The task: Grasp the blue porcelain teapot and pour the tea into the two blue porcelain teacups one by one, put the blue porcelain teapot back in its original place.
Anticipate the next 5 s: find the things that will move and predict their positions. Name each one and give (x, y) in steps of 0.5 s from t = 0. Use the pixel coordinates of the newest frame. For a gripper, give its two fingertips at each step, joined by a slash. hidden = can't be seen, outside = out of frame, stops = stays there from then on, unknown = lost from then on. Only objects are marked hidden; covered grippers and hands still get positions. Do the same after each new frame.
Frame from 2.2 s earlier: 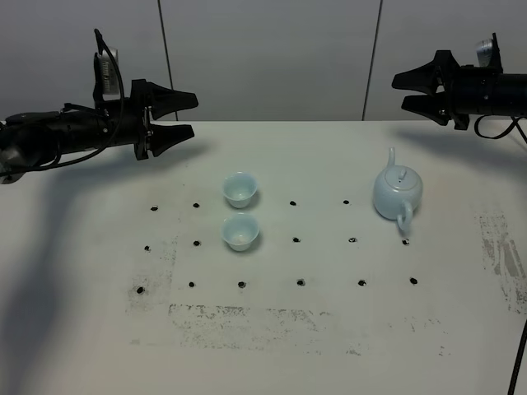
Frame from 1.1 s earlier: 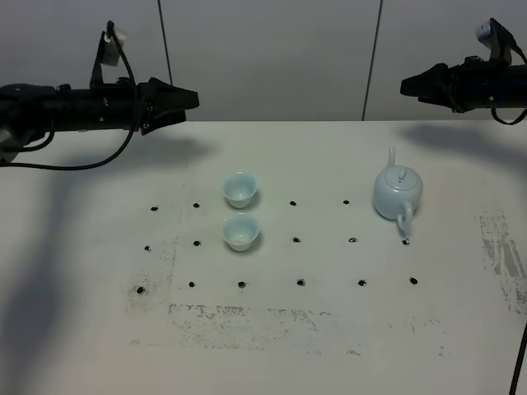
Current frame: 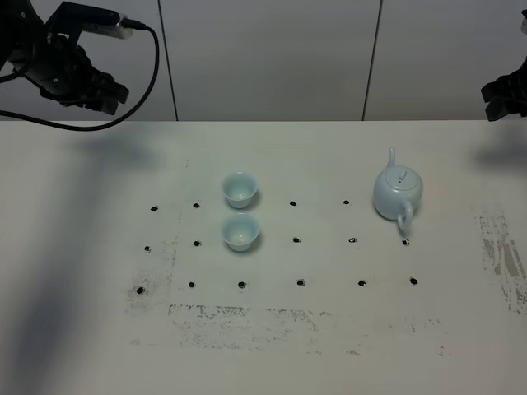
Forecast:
left gripper: (128, 95)/(114, 109) (108, 71)/(87, 85) (60, 151)/(4, 186) outside outside outside outside outside outside outside outside
right gripper: (488, 114)/(509, 111) outside outside outside outside (488, 122)/(515, 134) (488, 125)/(515, 138) (494, 137)/(522, 147) (486, 146)/(512, 152) (450, 167)/(474, 170) (407, 195)/(430, 201)

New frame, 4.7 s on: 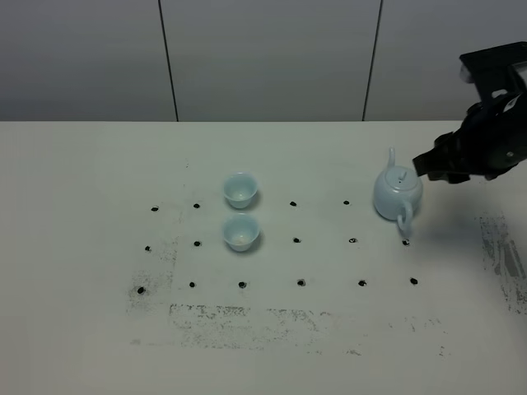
blue porcelain teapot: (399, 192) (399, 192) (399, 192) (399, 192) (399, 192) (399, 191) (399, 188) (399, 181) (378, 162) (314, 138) (292, 140)
right gripper: (431, 176)/(455, 179) (394, 206)/(415, 213) (390, 207)/(410, 211) (396, 210)/(414, 214) (396, 216)/(413, 219) (400, 219)/(412, 220) (405, 217)/(413, 217) (408, 209)/(415, 209) (392, 186)/(398, 185) (337, 155)/(341, 151) (318, 153)/(320, 147)

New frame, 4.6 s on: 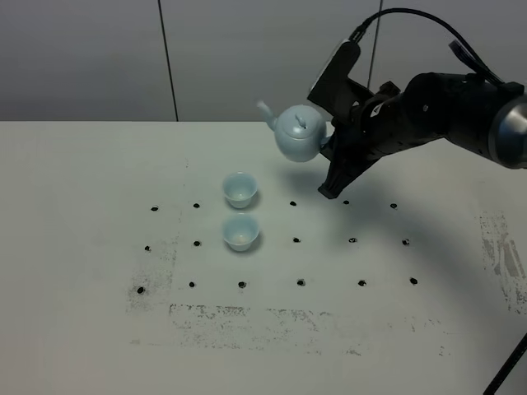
blue porcelain teapot: (299, 132) (290, 142) (282, 152) (281, 156) (283, 157) (285, 157) (286, 157) (286, 155) (286, 154) (285, 153) (281, 152)
right gripper: (324, 148)/(327, 143) (316, 154)/(319, 148) (309, 159)/(310, 153) (308, 158)/(308, 152) (309, 154)/(307, 148) (309, 152)/(307, 146) (310, 151)/(307, 145) (310, 149)/(307, 143) (310, 148)/(307, 142) (309, 148)/(306, 143) (307, 154)/(307, 148)

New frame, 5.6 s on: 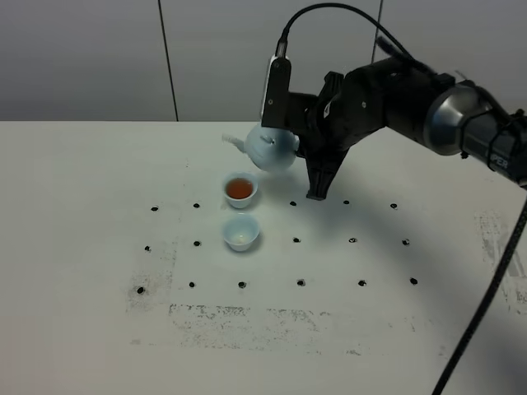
blue porcelain teapot: (270, 146) (286, 149) (293, 173) (294, 174) (297, 171) (298, 199) (297, 204) (292, 203) (292, 197) stops
right gripper: (298, 154)/(300, 148) (309, 165)/(313, 161) (312, 193)/(317, 190) (315, 192)/(319, 188) (324, 184)/(327, 178) (329, 203)/(329, 197) (327, 205)/(326, 200) (321, 199)/(319, 193) (320, 191)/(317, 185) (319, 186)/(316, 181) (318, 184)/(315, 180)

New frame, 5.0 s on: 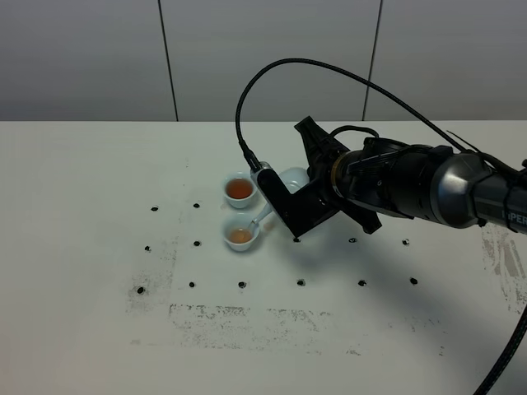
blue porcelain teapot: (293, 194) (289, 192) (285, 191) (286, 190) (286, 189) (283, 183) (280, 182) (277, 195) (279, 181) (293, 205) (304, 224)
right gripper: (318, 184)/(315, 179) (314, 182)/(311, 178) (310, 181)/(307, 176) (311, 180)/(307, 175) (311, 179)/(308, 174) (309, 176)/(306, 170) (308, 178)/(306, 172) (308, 198)/(308, 193) (306, 194)/(309, 189) (314, 225)/(319, 222) (320, 249)/(326, 247)

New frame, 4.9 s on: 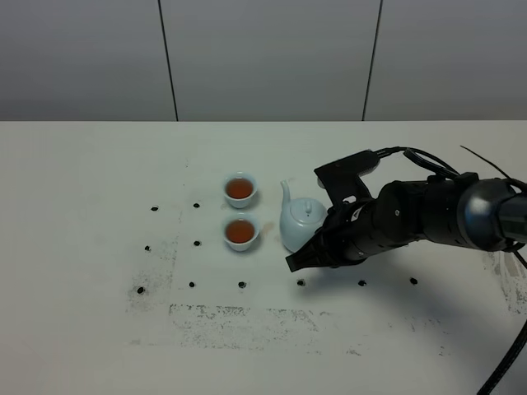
blue porcelain teapot: (304, 224) (332, 212) (372, 194) (403, 183) (406, 185) stops
right gripper: (320, 249)/(326, 247) (346, 239)/(352, 237) (385, 223)/(391, 222) (413, 212)/(420, 212) (416, 214)/(422, 214) (416, 216)/(423, 216) (413, 218)/(427, 217) (420, 210)/(440, 208) (472, 171)/(490, 177) (491, 174)/(512, 177) outside

